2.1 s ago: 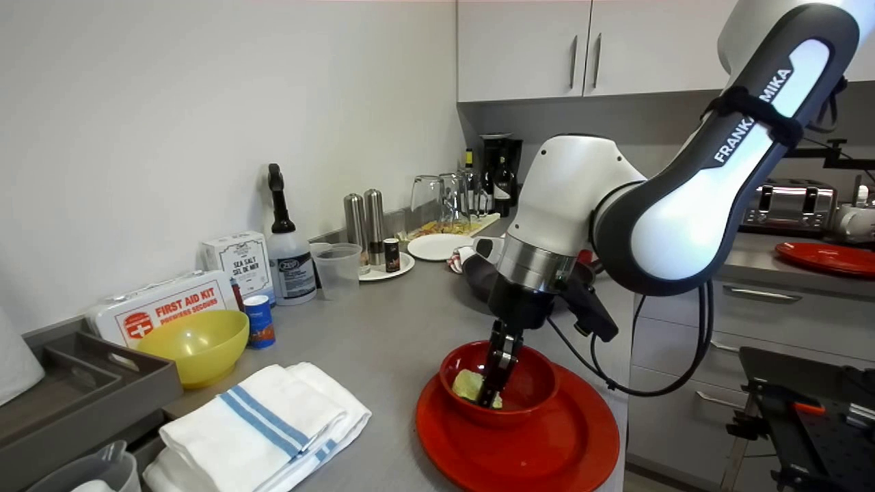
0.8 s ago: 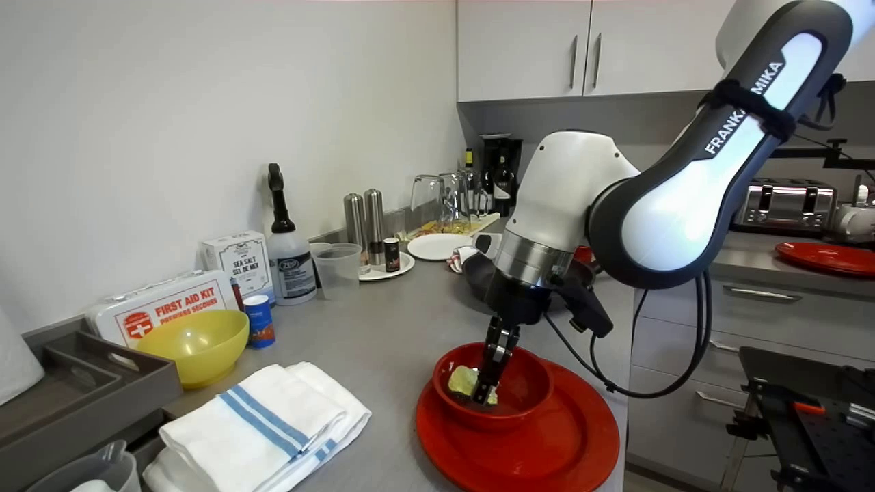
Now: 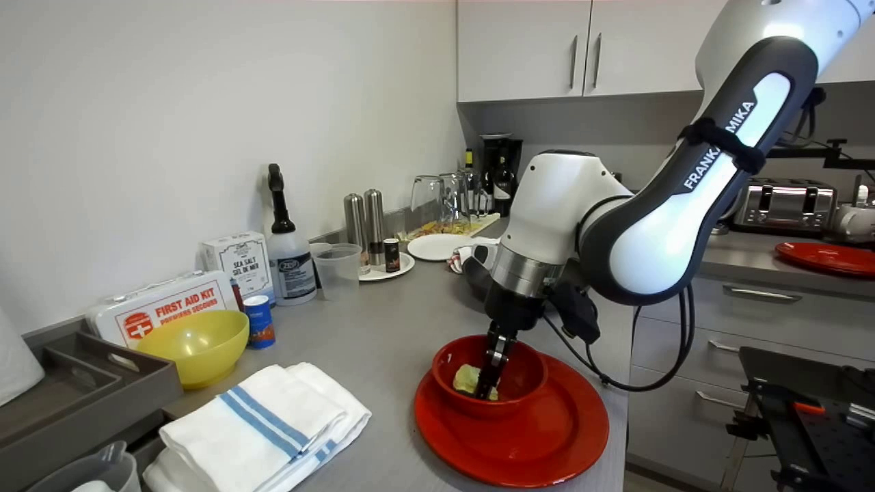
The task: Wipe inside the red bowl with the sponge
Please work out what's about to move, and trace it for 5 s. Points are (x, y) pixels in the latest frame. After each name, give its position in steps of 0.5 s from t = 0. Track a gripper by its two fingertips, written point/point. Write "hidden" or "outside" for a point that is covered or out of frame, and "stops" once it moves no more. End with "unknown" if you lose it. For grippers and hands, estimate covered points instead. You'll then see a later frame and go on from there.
yellow-green sponge: (476, 384) (482, 371) (488, 360) (490, 353) (492, 342) (490, 329) (492, 327) (503, 346) (517, 374) (536, 389) (535, 377)
red bowl: (489, 379) (496, 366) (503, 357) (505, 356) (503, 354) (499, 349) (499, 345) (503, 351) (512, 371) (524, 383) (525, 384)
large red plate: (511, 418) (515, 403) (520, 392) (520, 392) (518, 390) (513, 382) (511, 377) (511, 376) (513, 377) (523, 389) (524, 390)
gripper: (484, 380)/(479, 399) (488, 368)/(486, 389) (492, 355)/(494, 379) (493, 343)/(497, 369) (493, 332)/(498, 357) (491, 318)/(495, 342) (490, 309)/(493, 333) (504, 334)/(506, 358) (520, 368)/(523, 391) (543, 383)/(544, 402) (542, 373)/(542, 390)

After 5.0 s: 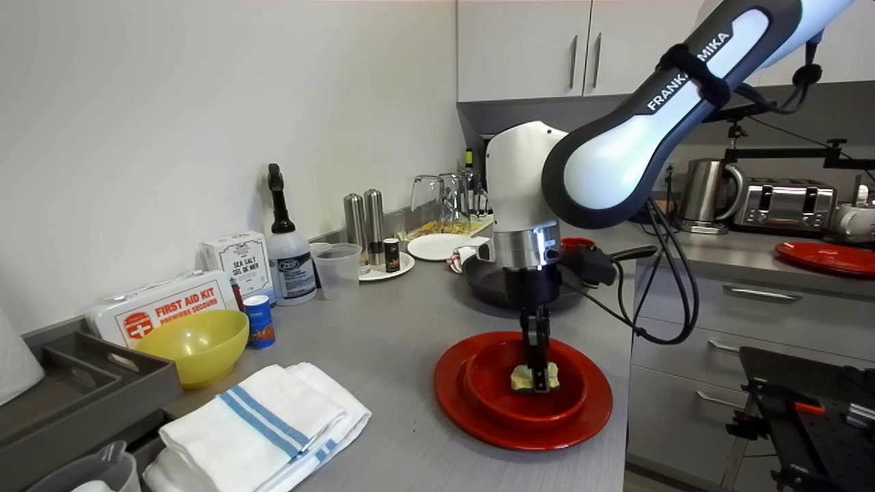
yellow-green sponge: (535, 377) (537, 376) (513, 370) (485, 357) (468, 329) (474, 323) (480, 327) (484, 331) (484, 336) (483, 340) (483, 348)
red bowl: (525, 384) (529, 383) (520, 377) (503, 367) (491, 357) (489, 356) (491, 353) stops
gripper: (542, 373)/(542, 390) (546, 371)/(545, 388) (527, 369)/(524, 385) (494, 358)/(489, 373) (472, 326)/(465, 338) (481, 322)/(474, 334) (485, 325)/(477, 337) (491, 331)/(484, 345) (491, 335)/(484, 350) (489, 339)/(482, 354) (491, 346)/(484, 362)

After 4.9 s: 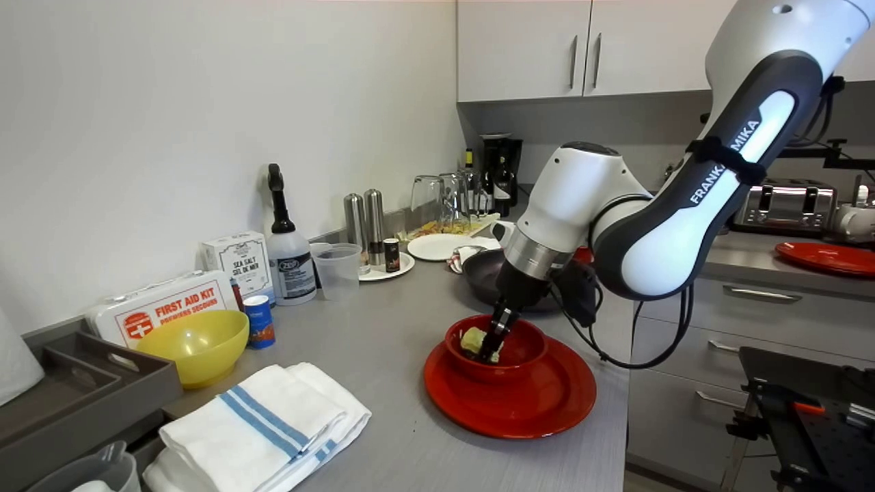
yellow-green sponge: (480, 344) (502, 367) (514, 377) (520, 368) (522, 356) (513, 339) (504, 335) (498, 342) (514, 366) (532, 378) (530, 364)
red bowl: (496, 350) (508, 357) (521, 368) (526, 361) (526, 354) (517, 343) (514, 342) (514, 343) (533, 362) (546, 369) (541, 359)
gripper: (488, 343)/(481, 359) (510, 366)/(505, 384) (522, 376)/(517, 393) (530, 376)/(526, 393) (530, 350)/(528, 367) (515, 331)/(517, 351) (505, 326)/(508, 347) (497, 339)/(502, 361) (516, 363)/(521, 385) (535, 373)/(539, 392) (536, 352)/(539, 370)

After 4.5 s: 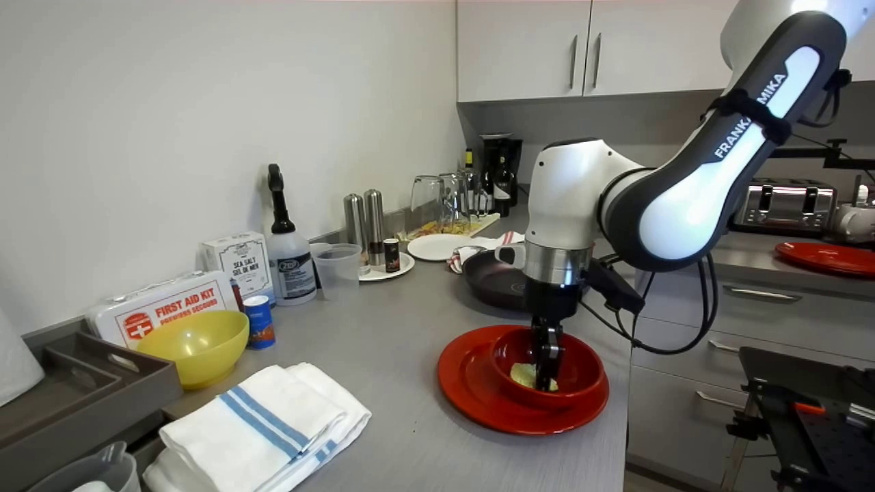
yellow-green sponge: (533, 379) (530, 363) (522, 347) (501, 343) (505, 348) (516, 355) (532, 347) (543, 344) (521, 342) (500, 340) (485, 339)
red bowl: (547, 369) (541, 359) (535, 350) (520, 346) (519, 346) (527, 347) (542, 342) (554, 341) (536, 345) (518, 349) (504, 351)
large red plate: (522, 380) (524, 379) (525, 379) (525, 379) (525, 379) (526, 378) (539, 372) (552, 368) (545, 368) (537, 369) (531, 369)
gripper: (536, 372)/(540, 391) (536, 351)/(539, 369) (524, 342)/(527, 360) (502, 337)/(503, 355) (511, 349)/(510, 367) (522, 355)/(521, 372) (536, 347)/(537, 365) (553, 338)/(558, 358) (549, 338)/(554, 358) (513, 347)/(512, 365) (485, 333)/(479, 347)

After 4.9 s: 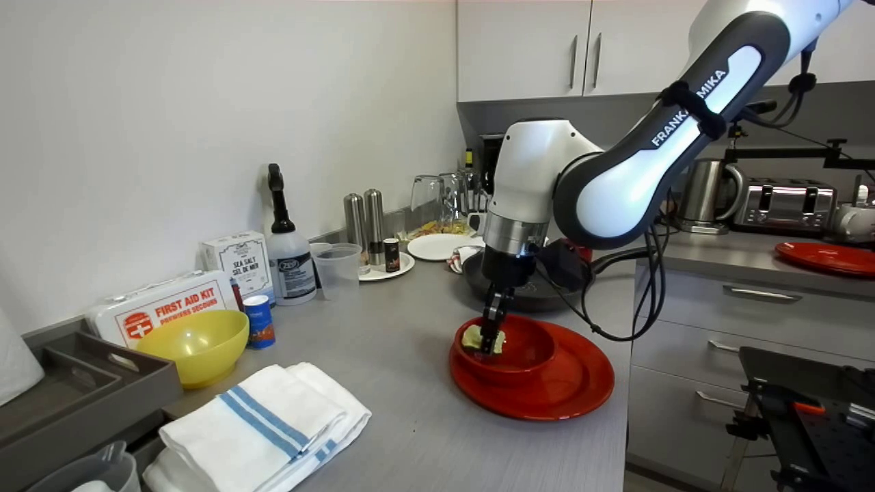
yellow-green sponge: (484, 339) (489, 340) (493, 341) (498, 341) (503, 340) (508, 339) (514, 336) (520, 331) (528, 336) (536, 342) (540, 351)
red bowl: (505, 351) (502, 349) (500, 346) (500, 344) (503, 343) (506, 341) (507, 340) (509, 340) (516, 340) (523, 340) (534, 344)
gripper: (491, 338)/(485, 353) (479, 325)/(472, 338) (493, 333)/(486, 346) (507, 342)/(501, 356) (514, 343)/(508, 357) (519, 343)/(513, 356) (519, 333)/(513, 347) (531, 329)/(526, 343) (545, 333)/(540, 347) (550, 339)/(546, 353) (546, 352)/(541, 367)

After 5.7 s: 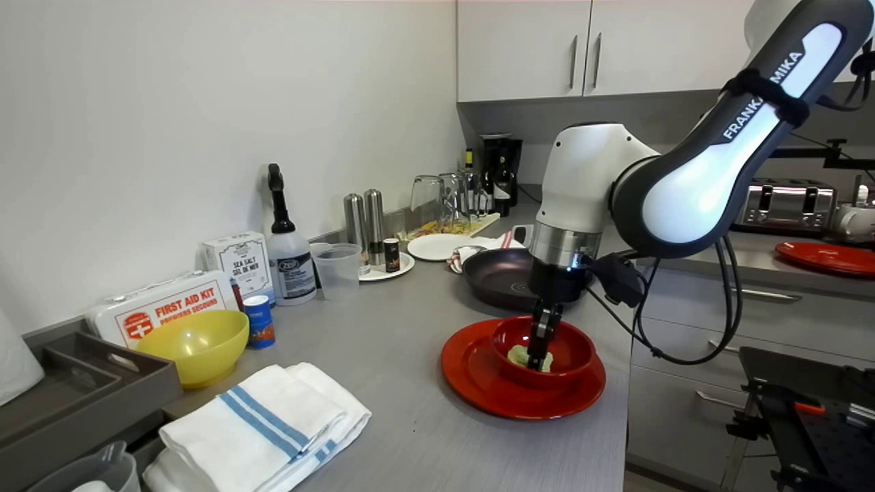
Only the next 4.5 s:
yellow-green sponge: (530, 359) (506, 344) (501, 343) (503, 339) (508, 331) (511, 323) (512, 313) (510, 304) stops
red bowl: (543, 354) (530, 357) (520, 354) (511, 344) (508, 334) (511, 328) (513, 325) stops
gripper: (536, 359)/(532, 375) (514, 344)/(507, 357) (508, 343)/(501, 356) (512, 339)/(504, 351) (516, 332)/(507, 343) (519, 321)/(513, 334) (517, 309)/(513, 324) (513, 298)/(511, 313) (519, 299)/(518, 315) (521, 303)/(519, 320)

